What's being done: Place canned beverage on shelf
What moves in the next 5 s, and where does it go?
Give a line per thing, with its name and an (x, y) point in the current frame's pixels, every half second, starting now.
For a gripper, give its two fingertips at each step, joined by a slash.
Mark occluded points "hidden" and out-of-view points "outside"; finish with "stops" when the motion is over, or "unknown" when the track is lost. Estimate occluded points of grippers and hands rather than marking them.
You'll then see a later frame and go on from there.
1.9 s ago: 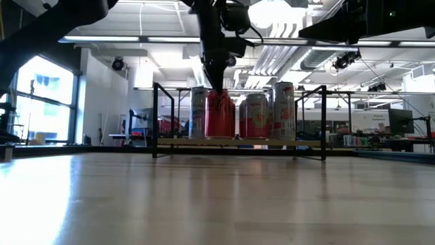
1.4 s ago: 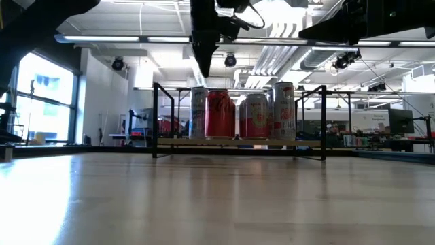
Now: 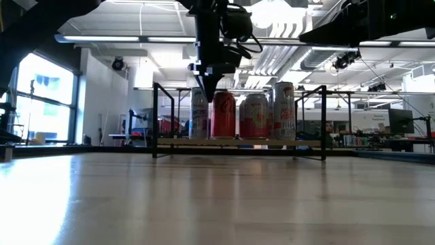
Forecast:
robot's left gripper: (209, 102)/(209, 102) (221, 97)/(221, 97) (224, 98)/(224, 98) (224, 98)/(224, 98) (267, 87)/(267, 87) (295, 105)/(295, 105) (263, 92)/(263, 92) (215, 70)/(215, 70) (205, 78)/(205, 78) stops
robot's right gripper: (300, 38)/(300, 38) (300, 39)/(300, 39) (300, 38)/(300, 38) (300, 38)/(300, 38) (300, 40)/(300, 40) (300, 40)/(300, 40) (302, 49)/(302, 49) (309, 58)/(309, 58) (384, 61)/(372, 66) outside outside

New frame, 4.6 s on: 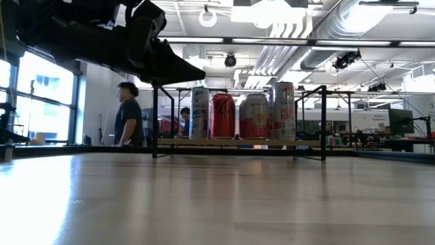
white and blue Celsius can: hidden hidden hidden hidden hidden hidden hidden hidden hidden (219, 75) (209, 107)
robot's left gripper: (205, 76)/(205, 76) (205, 76)/(205, 76) (205, 79)/(205, 79) (203, 83)/(203, 83) (202, 81)/(202, 81) (201, 84)/(201, 84) (201, 84)/(201, 84) (189, 85)/(189, 85) (166, 78)/(166, 78) (138, 75)/(138, 75) (134, 74)/(134, 74)
robot's right gripper: outside outside outside outside outside outside outside outside (323, 26)/(323, 49) (222, 50)/(236, 61) (207, 92)/(224, 99)

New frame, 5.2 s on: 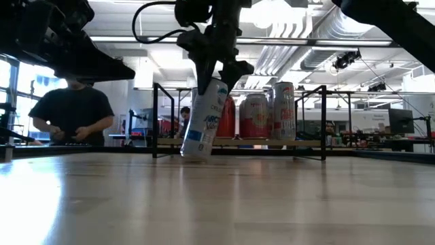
white and blue Celsius can: (205, 119) (201, 119) (197, 120) (194, 120) (194, 120) (194, 120) (193, 120) (189, 120) (184, 120) stops
robot's left gripper: (134, 74)/(134, 74) (133, 74)/(133, 74) (132, 74)/(132, 74) (135, 87)/(135, 87) (176, 92)/(176, 92) (193, 94)/(193, 94) (198, 104)/(198, 104) (185, 101)/(185, 101) (171, 93)/(171, 93) (165, 44)/(165, 43) (169, 67)/(179, 58)
robot's right gripper: (206, 93)/(222, 99) (199, 90)/(221, 100) (195, 80)/(215, 91) (214, 53)/(226, 60) (251, 70)/(251, 70) (234, 92)/(234, 92) (209, 103)/(209, 103) (207, 111)/(207, 111) (205, 108)/(205, 108) (211, 120)/(211, 120) (219, 111)/(219, 111)

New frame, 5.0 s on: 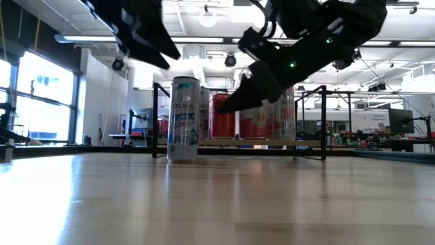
white and blue Celsius can: (184, 120) (184, 120) (185, 120) (185, 120) (187, 113) (190, 98) (193, 103) (193, 107) (193, 108) (196, 108) (198, 109)
robot's left gripper: (169, 67)/(179, 58) (176, 81)/(191, 78) (187, 83)/(201, 81) (187, 86)/(199, 85) (190, 84)/(199, 84) (190, 65)/(199, 63) (190, 73)/(199, 70) (193, 80)/(202, 79) (191, 82)/(200, 80) (192, 84)/(201, 82) (197, 86)/(206, 84)
robot's right gripper: (219, 111)/(219, 111) (231, 103)/(231, 103) (230, 99)/(230, 99) (230, 99)/(230, 99) (229, 98)/(229, 98) (229, 98)/(229, 98) (229, 98)/(229, 98) (228, 97)/(228, 97) stops

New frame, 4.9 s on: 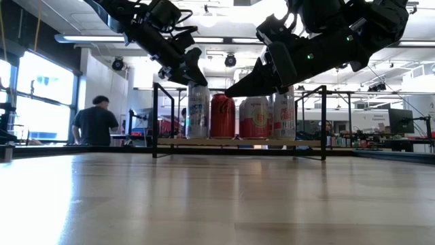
robot's left gripper: (196, 86)/(206, 84) (197, 88)/(208, 85) (194, 82)/(206, 79) (188, 63)/(196, 57) (168, 54)/(165, 43) (150, 55)/(148, 53) (142, 39)/(142, 39) (136, 38)/(136, 38) (124, 67)/(124, 67) (120, 66)/(120, 66) (120, 67)/(120, 66)
robot's right gripper: (227, 94)/(227, 94) (227, 94)/(227, 94) (227, 94)/(227, 94) (230, 100)/(230, 100) (256, 73)/(256, 73) (314, 66)/(314, 66) (331, 67)/(331, 67) (330, 57)/(330, 57) (326, 79)/(326, 79) (328, 67)/(328, 67) (328, 77)/(328, 77)

